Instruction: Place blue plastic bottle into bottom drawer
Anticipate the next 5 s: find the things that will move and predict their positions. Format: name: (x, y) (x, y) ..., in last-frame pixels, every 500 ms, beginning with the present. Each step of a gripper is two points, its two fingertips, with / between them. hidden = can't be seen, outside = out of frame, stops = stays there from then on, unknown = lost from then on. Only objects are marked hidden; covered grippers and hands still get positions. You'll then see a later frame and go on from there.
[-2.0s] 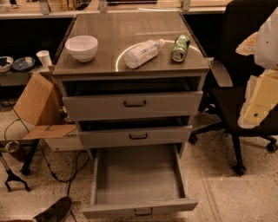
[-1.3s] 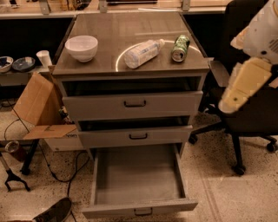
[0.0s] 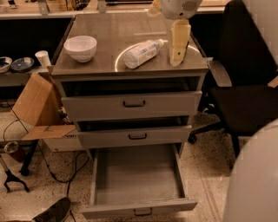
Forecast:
robot gripper with yellow fingers: (175, 64)/(149, 14) (173, 63)/(144, 12) (166, 63)/(141, 17) (157, 63)/(139, 23) (150, 65)/(140, 29) (152, 61)/(141, 29) (153, 59)/(142, 29) (159, 63)/(145, 31) (160, 65)/(145, 33) (158, 67)/(144, 34) (159, 69)/(142, 36)

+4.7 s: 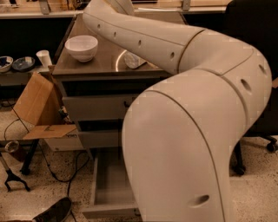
robot gripper with yellow fingers: (158, 67)/(144, 35) (160, 70)/(142, 36) (161, 69)/(140, 36) (161, 65)/(138, 35) (162, 62)/(136, 34) (161, 61)/(133, 33) (161, 60)/(131, 33) (160, 59)/(127, 32) (156, 59)/(122, 33) (154, 59)/(117, 36) (153, 59)/(113, 40)

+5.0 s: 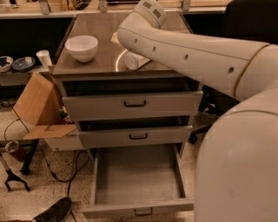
clear plastic bottle with blue label: (143, 54) (139, 53) (137, 51) (136, 50) (145, 51) (158, 53) (172, 55) (193, 59) (214, 65) (202, 67) (191, 70)
robot gripper with yellow fingers: (153, 59)/(113, 40) (149, 57)/(118, 45) (146, 57)/(120, 47) (144, 57)/(120, 49) (152, 59)/(129, 50) (165, 62)/(142, 51) (179, 65)/(156, 52) (200, 69)/(179, 50) (224, 73)/(205, 50) (211, 76)/(195, 53) (199, 79)/(185, 56)

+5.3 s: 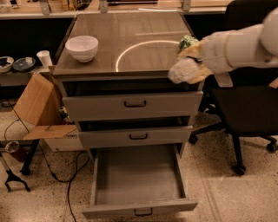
clear plastic bottle with blue label: (183, 72) (167, 86) (152, 100) (142, 110) (142, 110) (135, 130) (127, 149) (120, 158) (119, 161) (123, 161) (131, 163)
robot gripper with yellow fingers: (190, 82)/(179, 59) (175, 93)/(164, 71) (160, 104)/(150, 83) (150, 111)/(141, 91) (150, 111)/(140, 91) (144, 133)/(136, 114) (135, 155)/(131, 136) (127, 164)/(126, 147) (126, 167)/(126, 150) (129, 168)/(129, 150) (136, 170)/(136, 154)

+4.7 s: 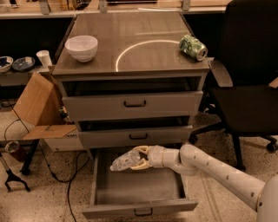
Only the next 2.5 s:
clear plastic bottle with blue label: (126, 161) (133, 164) (136, 168) (137, 172) (137, 177) (138, 176)
robot gripper with yellow fingers: (132, 168)/(132, 151) (138, 171)/(139, 155) (140, 174)/(141, 159) (140, 178)/(142, 163) (140, 182)/(142, 168) (142, 182)/(145, 169)

